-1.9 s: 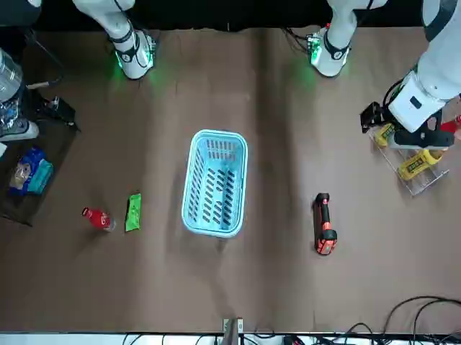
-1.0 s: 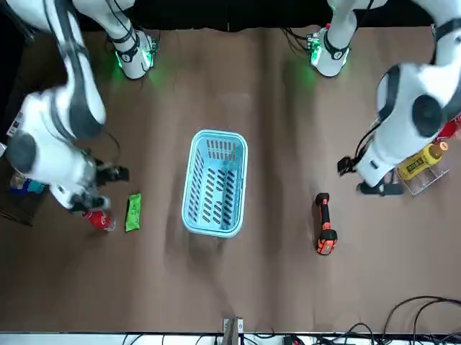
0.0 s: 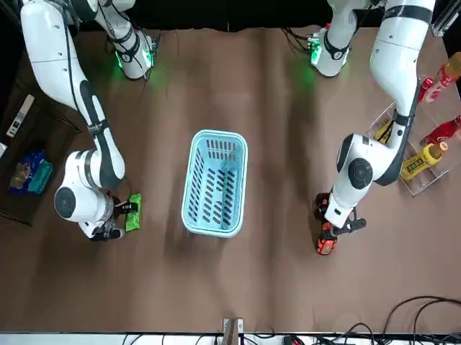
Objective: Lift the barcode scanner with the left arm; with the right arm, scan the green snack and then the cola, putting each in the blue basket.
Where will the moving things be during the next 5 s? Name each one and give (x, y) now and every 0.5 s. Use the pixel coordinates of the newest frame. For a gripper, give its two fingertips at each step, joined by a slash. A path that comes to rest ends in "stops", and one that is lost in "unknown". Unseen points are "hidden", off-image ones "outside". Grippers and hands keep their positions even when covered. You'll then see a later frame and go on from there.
black and orange barcode scanner: (326, 224) (326, 224) (328, 224) (336, 212) (321, 170) (289, 140) (266, 131) (247, 126) (240, 134) (237, 140) (239, 143)
green snack packet: (133, 212) (133, 212) (136, 204) (147, 199) (157, 195) (176, 177) (199, 166) (218, 158) (217, 159) (217, 160) (214, 165)
left gripper: (138, 211)/(138, 203) (137, 212)/(137, 205) (139, 206)/(138, 201) (150, 202)/(150, 196) (159, 199)/(159, 193) (178, 181)/(177, 175) (202, 172)/(201, 165) (220, 164)/(220, 158) (220, 165)/(220, 158) (219, 166)/(219, 159) (216, 170)/(216, 163)
right gripper: (316, 215)/(326, 209) (318, 217)/(329, 215) (318, 217)/(329, 215) (326, 207)/(336, 204) (317, 170)/(323, 165) (284, 144)/(288, 137) (262, 133)/(265, 127) (243, 126)/(245, 121) (235, 133)/(237, 127) (233, 138)/(235, 133) (235, 141)/(237, 136)

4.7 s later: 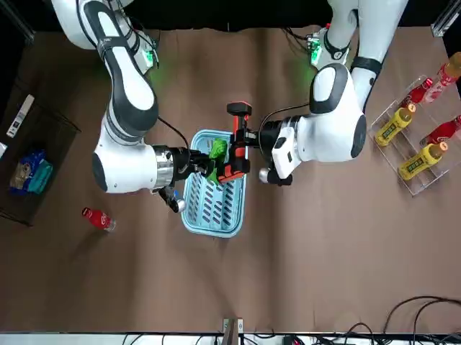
black and orange barcode scanner: (236, 143) (241, 143) (246, 143) (248, 146) stops
green snack packet: (216, 161) (211, 169) (208, 179) (212, 205) (214, 212) stops
left gripper: (218, 167)/(218, 160) (214, 174)/(214, 166) (210, 182)/(210, 175) (215, 203)/(215, 196) (219, 211)/(219, 202) (203, 210)/(203, 200) (146, 213)/(145, 202) (103, 216)/(103, 205) (102, 215)/(102, 205) (101, 214)/(100, 205) (98, 213)/(98, 205)
right gripper: (232, 141)/(234, 135) (237, 142)/(239, 136) (242, 143)/(244, 138) (244, 145)/(246, 140) stops

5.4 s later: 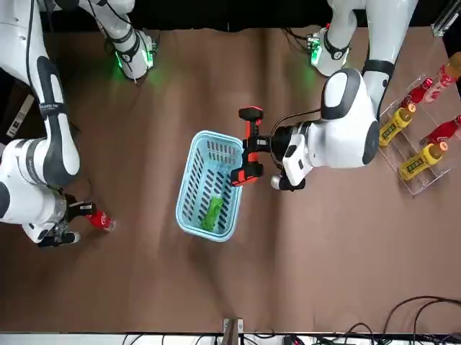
black and orange barcode scanner: (249, 147) (250, 148) (251, 149) (247, 145) (244, 142) (240, 140) (233, 143) (234, 148) (252, 160) (303, 188) (329, 208)
red cola bottle: (99, 218) (112, 196) (125, 174) (155, 166) (185, 159) (205, 155) (204, 158) (203, 159) (203, 161) (209, 163) (214, 167)
left gripper: (95, 213)/(94, 204) (103, 191)/(104, 182) (110, 169)/(114, 160) (139, 159)/(145, 151) (169, 150)/(175, 141) (188, 144)/(196, 136) (187, 147)/(196, 139) (186, 149)/(195, 141) (187, 152)/(195, 144) (204, 157)/(209, 147) (214, 161)/(218, 152)
right gripper: (244, 147)/(246, 141) (245, 147)/(247, 142) (246, 148)/(248, 142) (242, 144)/(245, 138) (239, 140)/(241, 134) (235, 138)/(238, 132) (229, 141)/(232, 135) (230, 146)/(233, 140) (247, 158)/(250, 152) (297, 187)/(303, 181) (323, 205)/(331, 201)

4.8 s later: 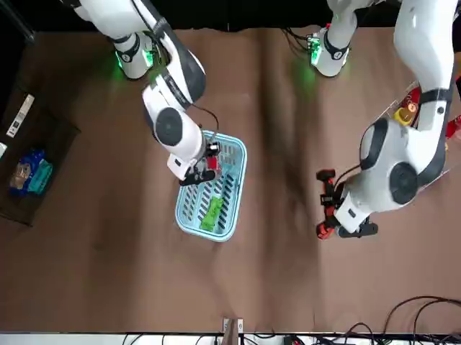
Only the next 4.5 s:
black and orange barcode scanner: (328, 204) (331, 213) (332, 218) stops
red cola bottle: (213, 165) (214, 171) (216, 176) stops
left gripper: (213, 159)/(218, 149) (215, 164)/(219, 155) (218, 168)/(222, 159) (220, 170)/(224, 160) (221, 173)/(227, 161) (214, 175)/(217, 163) (163, 175)/(163, 160) (124, 174)/(124, 156) (101, 166)/(100, 148) (87, 160)/(85, 141)
right gripper: (322, 202)/(330, 198) (324, 209)/(333, 206) (324, 212)/(336, 210) (326, 213)/(339, 210) (332, 210)/(340, 202) (348, 195)/(348, 183) (362, 156)/(360, 141) (365, 137)/(363, 120) (363, 134)/(362, 115) (362, 133)/(359, 114)

